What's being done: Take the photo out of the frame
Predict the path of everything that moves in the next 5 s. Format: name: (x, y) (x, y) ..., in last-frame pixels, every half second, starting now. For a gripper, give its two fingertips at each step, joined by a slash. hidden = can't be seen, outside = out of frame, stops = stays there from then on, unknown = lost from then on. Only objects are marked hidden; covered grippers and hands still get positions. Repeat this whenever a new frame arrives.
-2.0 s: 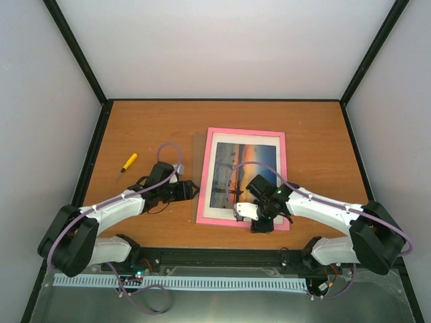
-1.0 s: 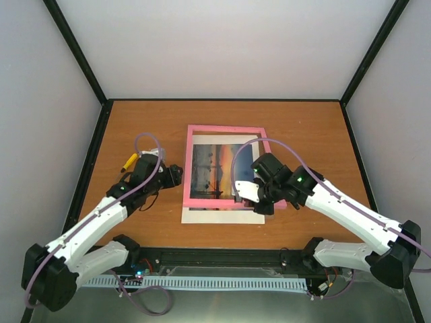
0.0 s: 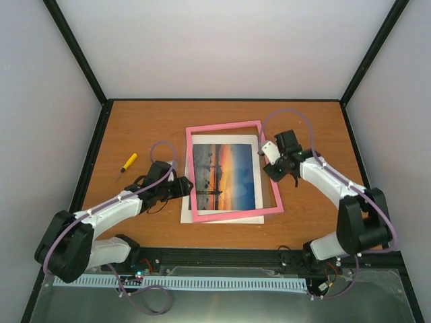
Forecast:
pink picture frame: (230, 169) (230, 169) (234, 172) (254, 165) (282, 150) (302, 153) (308, 156) stops
robot's left gripper: (179, 189)/(193, 185) (183, 190)/(196, 186) (189, 189)/(201, 187) (189, 181)/(201, 178) (185, 179)/(198, 177) (185, 181)/(198, 178) (186, 182)/(198, 180) (180, 187)/(194, 184) (170, 190)/(188, 185) (170, 194)/(187, 189) (178, 190)/(192, 186)
robot's right gripper: (267, 173)/(276, 164) (267, 169)/(278, 164) (266, 172)/(272, 169) (285, 163)/(288, 163) (317, 159)/(321, 160) (340, 157)/(344, 157) (344, 159)/(349, 159) (336, 157)/(348, 157) (262, 168)/(269, 161) (246, 197)/(250, 192) (246, 196)/(251, 191)

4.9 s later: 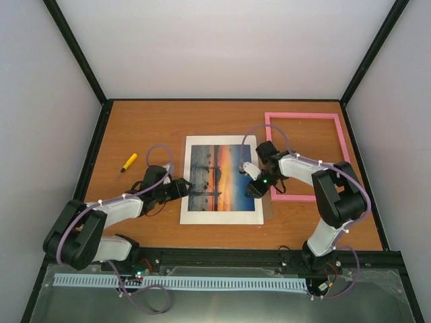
robot's left gripper: (178, 190)/(191, 186) (182, 186)/(191, 183) (185, 189)/(191, 186) (181, 196)/(190, 192) (184, 198)/(192, 194) (185, 191)/(191, 188) (188, 193)/(193, 190) (189, 199)/(194, 196) (191, 197)/(197, 193) (194, 193)/(198, 190) (196, 196)/(196, 196)

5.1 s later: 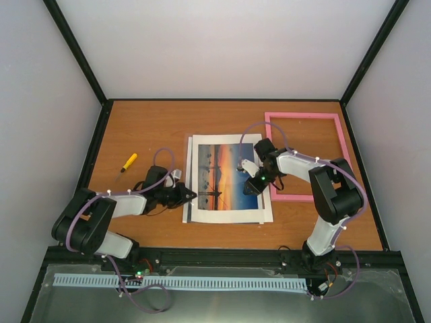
sunset photo: (224, 178) (203, 171) (198, 169) (198, 169) (198, 169) (198, 169) (198, 169) (198, 169) (198, 168) (199, 169) (204, 175)
white mat border: (229, 178) (209, 160) (191, 140) (178, 137) (169, 146) (170, 146) (171, 146) stops
clear plastic sheet: (224, 177) (204, 159) (187, 139) (175, 137) (166, 146) (167, 146) (168, 146) stops
robot's left gripper: (196, 195)/(196, 195) (174, 174)/(175, 174) (173, 154)/(173, 154) (152, 146)/(152, 146) (129, 162)/(140, 159) (146, 158)/(159, 156) (169, 171)/(180, 170) (163, 167)/(177, 165) (157, 163)/(170, 161) (155, 163)/(169, 160) (154, 162)/(167, 159)
robot's right gripper: (245, 194)/(249, 189) (260, 176)/(266, 170) (257, 183)/(264, 178) (257, 185)/(263, 179) (257, 185)/(263, 179) (257, 185)/(263, 179) (244, 208)/(246, 194) (234, 210)/(233, 197) (232, 207)/(231, 198) (231, 196)/(231, 195) (231, 201)/(231, 200)

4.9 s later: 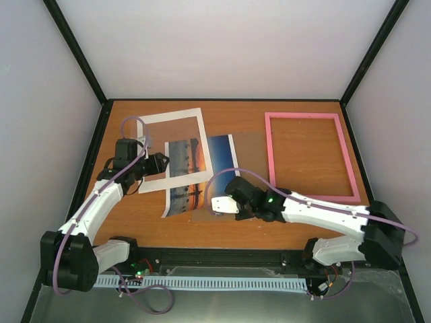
sunset photo: (202, 173) (219, 188) (220, 165) (240, 105) (267, 106) (288, 132) (288, 132) (288, 132) (286, 134) (279, 142) (256, 153)
robot's left gripper: (154, 162)/(168, 159) (149, 161)/(163, 158) (142, 159)/(158, 155) (141, 158)/(156, 154) (140, 157)/(156, 153) (151, 160)/(165, 157) (194, 160)/(204, 157) (231, 148)/(241, 145) (249, 148)/(255, 146) (245, 152)/(246, 152) (203, 161)/(203, 161)
robot's right gripper: (231, 200)/(231, 199) (239, 202)/(239, 202) (241, 134)/(241, 134) (242, 41)/(242, 40) (242, 105)/(242, 104) (239, 181)/(242, 165) (273, 163)/(285, 153) (275, 159)/(288, 153) (273, 163)/(286, 157) stops

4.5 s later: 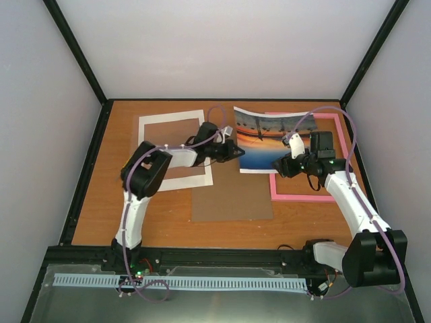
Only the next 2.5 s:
sunset photo: (278, 142) (255, 154) (232, 166) (217, 174) stops
robot's left gripper: (243, 152)/(243, 152) (200, 165)/(201, 165) (179, 189)/(179, 189) (167, 184)/(178, 181) (149, 159)/(169, 157) (132, 148)/(158, 145)
robot's right gripper: (272, 164)/(285, 157) (271, 164)/(283, 157) (270, 164)/(283, 157) (270, 164)/(283, 157) (273, 162)/(287, 154) (278, 154)/(302, 147)

